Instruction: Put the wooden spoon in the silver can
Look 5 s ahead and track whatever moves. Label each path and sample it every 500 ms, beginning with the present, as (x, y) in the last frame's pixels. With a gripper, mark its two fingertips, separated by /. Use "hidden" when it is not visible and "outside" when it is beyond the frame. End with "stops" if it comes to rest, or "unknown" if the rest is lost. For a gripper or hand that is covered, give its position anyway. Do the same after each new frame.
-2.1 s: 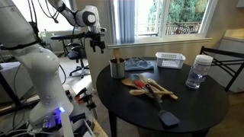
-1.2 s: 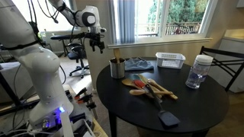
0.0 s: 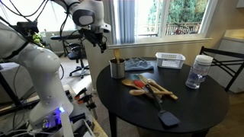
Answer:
gripper: (102, 53)/(95, 47) (110, 52)/(104, 43) (115, 63)/(111, 54) (116, 69)/(112, 60) (116, 69)/(112, 60) (123, 71)/(122, 60) (130, 80)/(132, 68) (134, 90)/(137, 78) (136, 96)/(139, 85) stops

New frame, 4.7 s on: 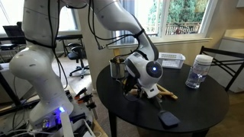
wooden spoon: (150, 92) (150, 92) (150, 92) (152, 90) (153, 83) hidden (145, 60) (138, 54) (129, 48) (121, 43) (114, 42)
black spatula: (162, 108) (162, 108) (162, 108) (161, 106) (158, 101) (155, 103) stops
gripper: (138, 95)/(141, 84) (137, 97)/(140, 86) (139, 95)/(140, 89) (140, 90)/(140, 89) (138, 76)/(139, 74) (134, 60)/(135, 58) (133, 55)/(134, 53) (132, 49)/(133, 48) (125, 42)/(126, 40) (117, 36)/(118, 35) (109, 35)/(110, 35)

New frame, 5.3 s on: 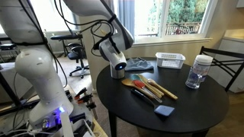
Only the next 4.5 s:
wooden spoon: (111, 42) (109, 43) (111, 44) (113, 46) (114, 49) hidden hidden hidden hidden hidden
gripper: (107, 37)/(108, 36) (105, 36)/(107, 36) (108, 38)/(109, 37) (110, 40)/(111, 39) (113, 44)/(115, 44) (116, 50)/(120, 50) (114, 52)/(124, 51) (117, 58)/(127, 54) (119, 60)/(130, 54) (119, 60)/(130, 54)

